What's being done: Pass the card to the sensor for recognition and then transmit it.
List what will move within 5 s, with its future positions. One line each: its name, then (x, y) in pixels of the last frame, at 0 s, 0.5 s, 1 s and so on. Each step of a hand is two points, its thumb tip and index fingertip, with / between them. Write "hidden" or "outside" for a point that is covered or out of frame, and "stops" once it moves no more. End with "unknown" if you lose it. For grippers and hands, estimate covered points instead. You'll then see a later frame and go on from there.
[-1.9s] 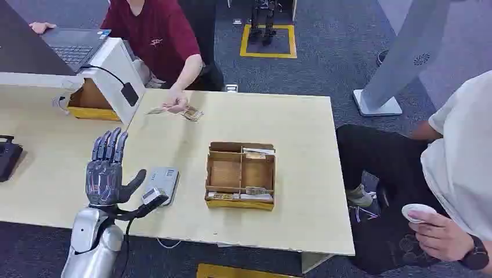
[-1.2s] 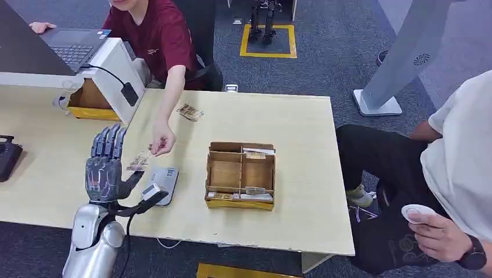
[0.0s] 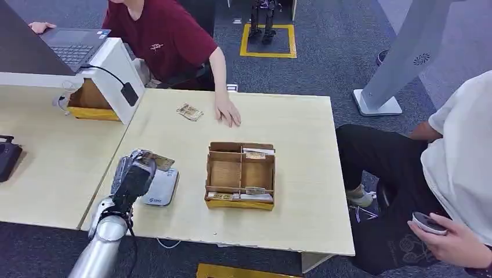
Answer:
small printed card: (159, 160) (159, 177) (153, 180) (149, 182) (144, 174) (138, 159) (138, 145) (148, 133) (158, 121) (170, 117) (178, 115)
light grey card reader: (161, 186) (161, 186) (161, 186) (161, 186) (169, 183) (182, 179) (191, 177) (191, 177) (191, 177) (190, 177) (181, 181)
white handheld controller: (429, 223) (421, 247) (408, 255) (400, 262) (402, 249) (409, 221) (409, 204) (399, 203) (389, 201) (441, 197) (465, 187)
robot hand: (148, 160)/(146, 153) (151, 177)/(144, 168) (146, 180)/(140, 171) (142, 182)/(137, 173) (137, 174)/(132, 166) (131, 160)/(125, 153) (130, 148)/(120, 138) (137, 139)/(118, 121) (144, 129)/(116, 103) (163, 161)/(136, 122) (185, 203)/(163, 155)
right hand of person in red: (218, 120)/(230, 127) (217, 121)/(228, 127) (217, 120)/(228, 127) (217, 120)/(228, 127) (217, 120)/(227, 128) (216, 121)/(226, 128) (209, 121)/(216, 128) (191, 121)/(196, 127) (173, 120)/(176, 127) (167, 140)/(173, 147) (163, 163)/(171, 169)
hand of person in white: (430, 215)/(409, 223) (421, 240)/(402, 250) (407, 248)/(392, 260) (397, 255)/(385, 268) (398, 240)/(388, 252) (405, 211)/(394, 222) (406, 194)/(394, 204) (396, 192)/(385, 203) (387, 190)/(375, 202) (438, 191)/(425, 195) (462, 183)/(450, 181)

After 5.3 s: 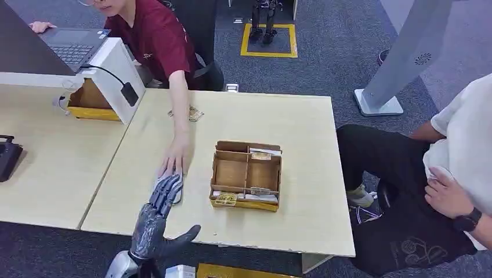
yellow printed card: (225, 199) (225, 199) (225, 199) (225, 199) (225, 199) (225, 199) (225, 199) (225, 200) (223, 202) (222, 205) (230, 160)
white handheld controller: (441, 175) (405, 170) (388, 172) (387, 174) (384, 174) (378, 174) (375, 174) (379, 168) (393, 155) (408, 141) (410, 126)
robot hand: (198, 227)/(180, 180) (221, 245)/(213, 200) (231, 244)/(228, 201) (238, 235)/(240, 196) (226, 225)/(224, 186) (222, 224)/(218, 185) (222, 226)/(219, 186) (222, 224)/(219, 190) (218, 216)/(219, 196) (215, 207)/(219, 202) (216, 155)/(226, 152)
right hand of person in red: (159, 175)/(168, 179) (175, 156)/(181, 161) (208, 124)/(215, 131) (216, 124)/(232, 130) (213, 136)/(234, 140) (214, 148)/(231, 149) (214, 149)/(231, 150) (214, 149)/(231, 150) (214, 151)/(233, 151) stops
hand of person in white: (439, 170)/(430, 169) (405, 167)/(395, 164) (390, 171)/(378, 168) (387, 172)/(377, 170) (385, 172)/(374, 170) (380, 172)/(368, 171) (377, 173)/(365, 171) (382, 167)/(369, 166) (400, 154)/(383, 152) (418, 140)/(397, 138) (421, 126)/(398, 124)

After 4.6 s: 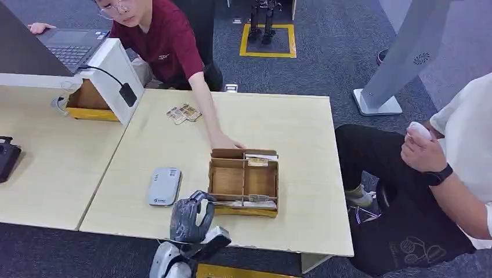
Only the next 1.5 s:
yellow printed card: (220, 205) (233, 149) (233, 130) (198, 113)
white handheld controller: (419, 132) (407, 124) (354, 135) (349, 147)
robot hand: (211, 204)/(214, 200) (218, 143)/(228, 140) (219, 122)/(228, 119) (191, 107)/(198, 104)
right hand of person in red: (214, 153)/(237, 153) (214, 150)/(235, 151) (209, 144)/(223, 146) (196, 113)/(204, 120)
hand of person in white: (431, 134)/(408, 130) (419, 124)/(395, 123) (361, 134)/(341, 137) (357, 143)/(337, 149)

